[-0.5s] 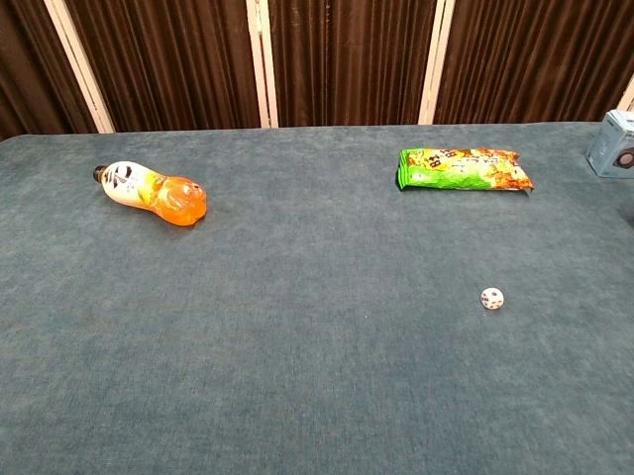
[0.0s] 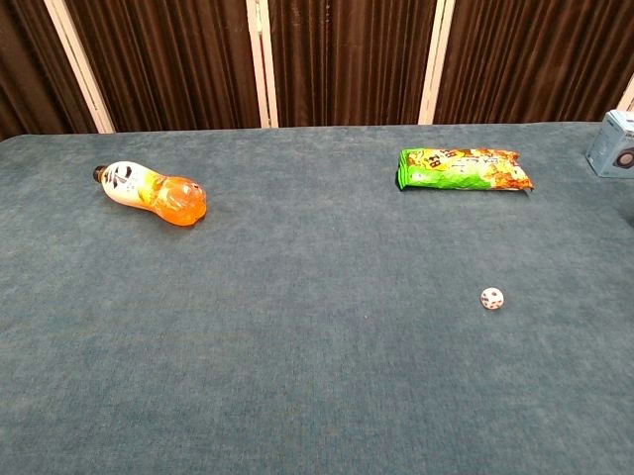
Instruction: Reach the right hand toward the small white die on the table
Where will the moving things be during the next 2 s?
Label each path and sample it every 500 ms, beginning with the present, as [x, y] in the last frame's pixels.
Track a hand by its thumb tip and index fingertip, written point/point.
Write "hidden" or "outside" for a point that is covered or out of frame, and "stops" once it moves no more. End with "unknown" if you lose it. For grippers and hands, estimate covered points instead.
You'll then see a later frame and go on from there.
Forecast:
right robot hand: outside [620, 305]/[533, 228] [571, 341]/[489, 275] [565, 348]/[487, 285] [570, 367]/[487, 297]

